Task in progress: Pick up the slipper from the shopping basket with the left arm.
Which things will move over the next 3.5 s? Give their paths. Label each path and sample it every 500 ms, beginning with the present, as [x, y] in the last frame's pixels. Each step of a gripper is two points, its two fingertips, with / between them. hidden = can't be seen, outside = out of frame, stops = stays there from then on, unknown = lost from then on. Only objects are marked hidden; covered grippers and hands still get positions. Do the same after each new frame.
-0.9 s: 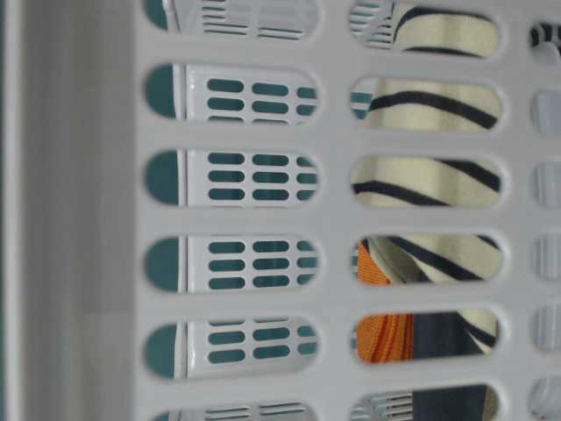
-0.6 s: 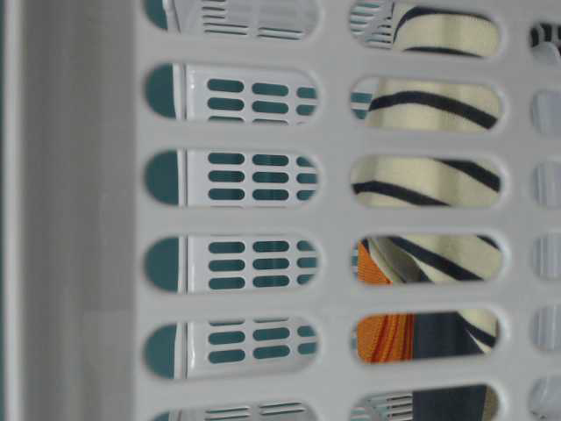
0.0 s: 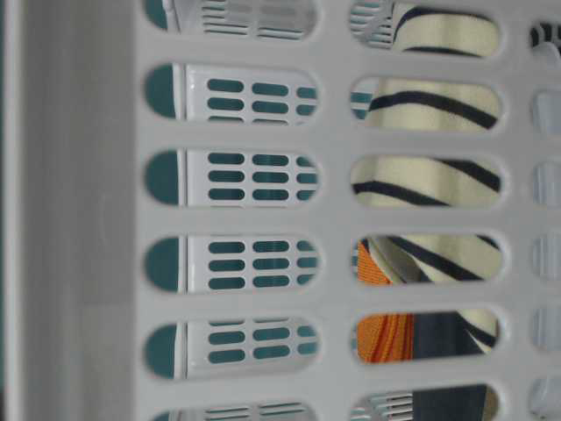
cream slipper with dark stripes: [437, 219] [437, 219] [435, 219] [291, 181] [147, 143] [3, 105] [2, 96] [2, 88]
black gripper: outside [216, 260]/[213, 276] [316, 189]/[302, 218] outside outside outside outside outside

